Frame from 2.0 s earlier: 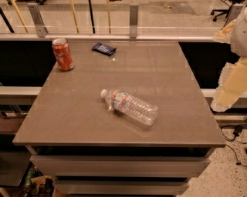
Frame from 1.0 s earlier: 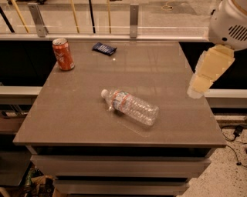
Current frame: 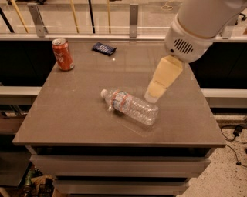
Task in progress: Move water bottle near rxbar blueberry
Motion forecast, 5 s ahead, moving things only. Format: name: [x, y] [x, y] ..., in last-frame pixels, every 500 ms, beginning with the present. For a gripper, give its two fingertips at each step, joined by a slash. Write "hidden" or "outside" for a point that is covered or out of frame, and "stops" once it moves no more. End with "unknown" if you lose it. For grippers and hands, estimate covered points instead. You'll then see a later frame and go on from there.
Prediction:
clear plastic water bottle: [130, 107] [130, 107] [130, 107] [130, 107] [130, 107] [130, 107] [130, 107] [130, 108] [130, 107] [132, 105] [137, 99]
robot gripper: [150, 101]/[171, 47] [136, 103]/[157, 54] [128, 107]/[148, 63] [122, 114]/[142, 72] [115, 121]/[135, 80] [112, 123]/[131, 84] [115, 122]/[132, 88] [121, 116]/[129, 98] [122, 114]/[128, 100] [124, 111]/[130, 98] [129, 105]/[135, 92]

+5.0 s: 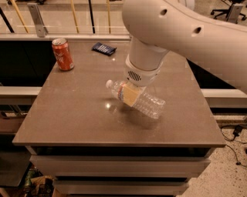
clear plastic water bottle: [137, 99] [145, 80] [145, 60] [141, 39] [134, 24] [128, 21] [127, 21] [123, 19] [123, 16] [122, 16] [121, 20]
robot gripper: [129, 105]/[135, 92] [137, 85]/[143, 73] [137, 65]/[142, 53] [132, 44]/[137, 32] [126, 30]/[130, 19] [120, 26]/[126, 16] [119, 26]/[125, 16] [116, 24]/[123, 14] [115, 20]/[123, 12] [115, 19]/[124, 12] [114, 23]/[124, 17]

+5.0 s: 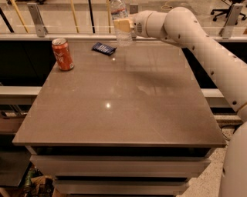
clear plastic water bottle: [121, 20] [121, 24] [121, 27] [122, 29] [125, 30] [127, 31] [126, 30] [122, 30] [121, 31] [121, 32] [122, 35]
robot gripper: [114, 23]/[124, 17] [115, 28]/[125, 22] [115, 31]/[126, 25] [116, 33]/[127, 28] [118, 33]/[130, 28] [121, 34]/[133, 29] [119, 34]/[131, 28] [115, 34]/[127, 28] [115, 35]/[127, 29] [115, 36]/[127, 30] [116, 38]/[128, 32]

